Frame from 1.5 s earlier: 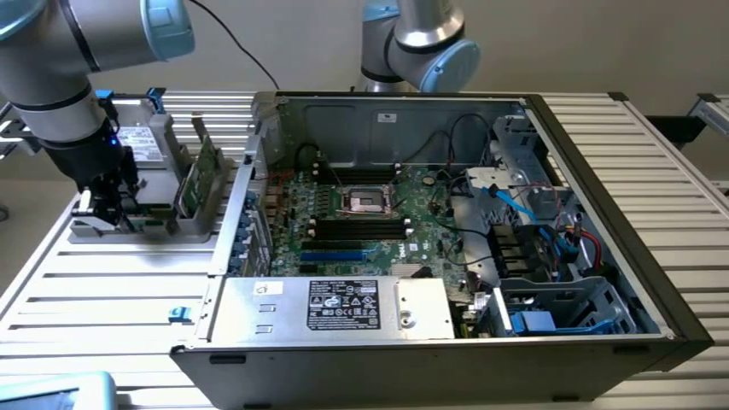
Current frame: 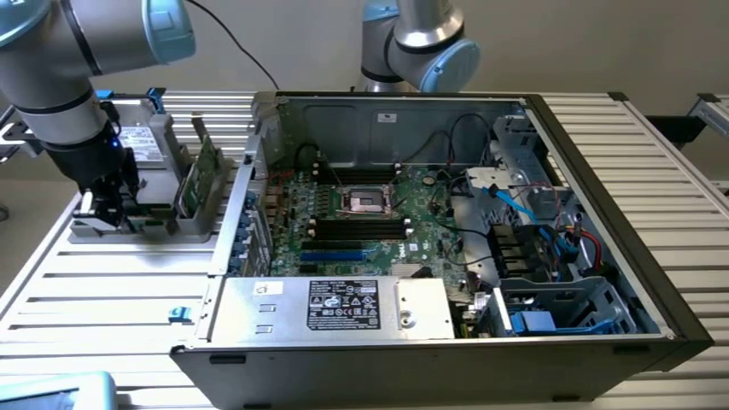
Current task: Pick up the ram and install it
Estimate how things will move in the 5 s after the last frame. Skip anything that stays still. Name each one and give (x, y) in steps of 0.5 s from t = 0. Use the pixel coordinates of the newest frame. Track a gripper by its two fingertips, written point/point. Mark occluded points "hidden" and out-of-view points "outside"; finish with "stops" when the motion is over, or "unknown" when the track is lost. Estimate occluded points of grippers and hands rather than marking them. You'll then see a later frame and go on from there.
green RAM stick: (122, 224) (122, 224) (122, 224) (122, 224) (118, 219) (111, 211) (103, 201) (96, 190) (88, 178) (86, 165) (88, 153)
gripper: (134, 214)/(127, 231) (134, 215)/(127, 231) (132, 221)/(130, 225) (131, 222)/(130, 224) (127, 216)/(126, 218) (121, 206)/(120, 208) (114, 195)/(113, 197) (107, 184)/(106, 186) (99, 172)/(98, 174) (97, 159)/(96, 161) (102, 145)/(101, 147)

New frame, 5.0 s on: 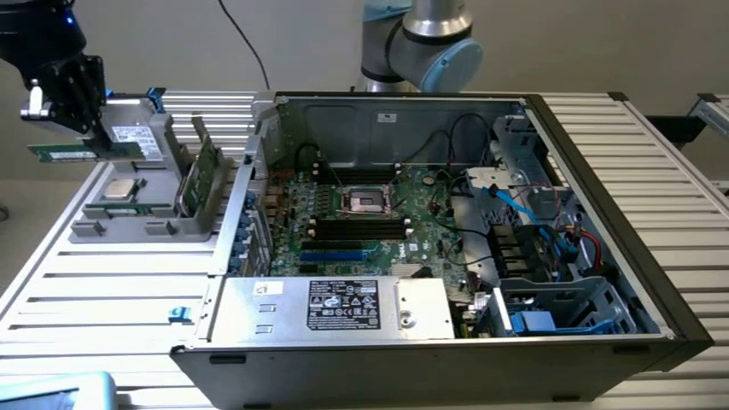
green RAM stick: (88, 153) (100, 145) (112, 137) (124, 129) (138, 122) (156, 118) (173, 114) (192, 113) (211, 113) (230, 112) (249, 112)
gripper: (102, 145)/(101, 147) (111, 137)/(110, 138) (127, 130)/(126, 132) (141, 123)/(140, 125) (155, 115)/(154, 117) (172, 110)/(172, 112) (190, 107)/(190, 108) (210, 106)/(210, 107) (229, 105)/(229, 107) (249, 105)/(249, 106) (269, 105)/(268, 106)

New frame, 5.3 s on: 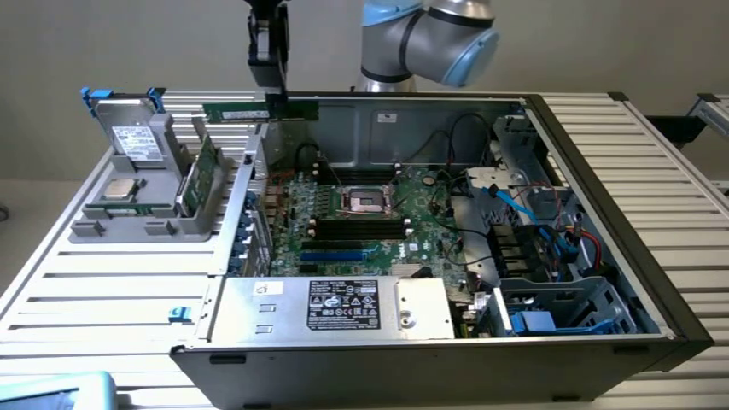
green RAM stick: (261, 112) (278, 113) (298, 116) (320, 118) (343, 120) (357, 120) (364, 121) stops
gripper: (280, 105)/(280, 106) (300, 106)/(300, 108) (319, 109)/(319, 111) (338, 112)/(338, 113) (360, 113)/(360, 115) (378, 114)/(378, 116) stops

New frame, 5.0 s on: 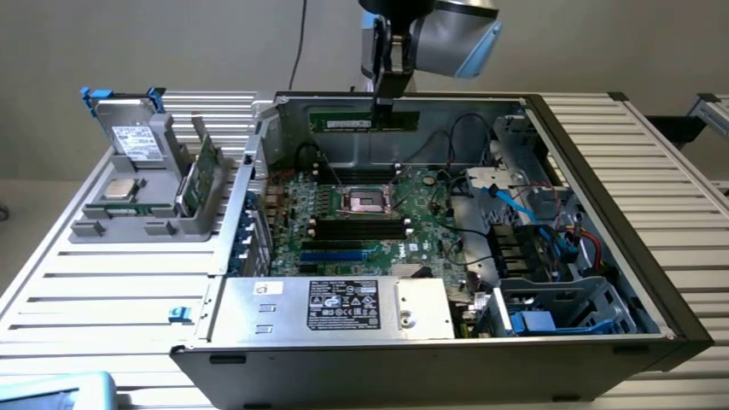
green RAM stick: (364, 122) (364, 125) (364, 129) (363, 134) (363, 140) (362, 146) (362, 151) (362, 157) (361, 162) (361, 167) (361, 171)
gripper: (380, 115)/(380, 117) (380, 117)/(380, 119) (380, 122)/(380, 123) (378, 128)/(379, 129) (378, 134)/(378, 135) (377, 140)/(378, 141) (377, 146)/(377, 147) (377, 151)/(377, 152) (376, 156)/(377, 158) (376, 162)/(376, 163) (376, 165)/(376, 166)

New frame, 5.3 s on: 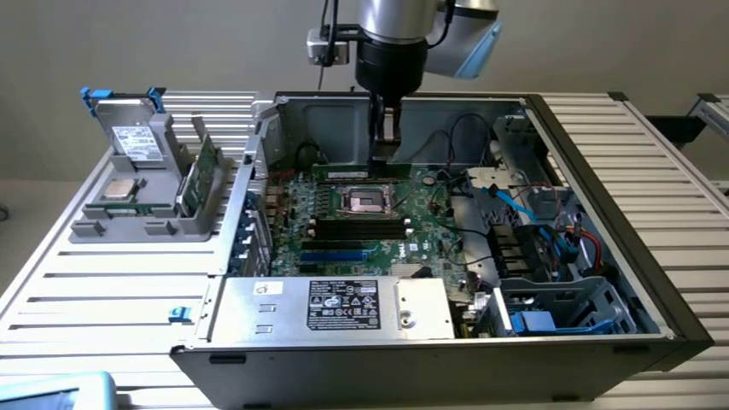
green RAM stick: (361, 173) (361, 178) (361, 184) (361, 190) (361, 195) (361, 200) (361, 205) (361, 210) (361, 212) stops
gripper: (376, 167)/(376, 169) (375, 172)/(376, 173) (375, 177)/(375, 179) (375, 185)/(375, 186) (375, 191)/(375, 192) (374, 195)/(375, 197) (374, 200)/(374, 201) (374, 204)/(374, 205) (374, 205)/(374, 207) stops

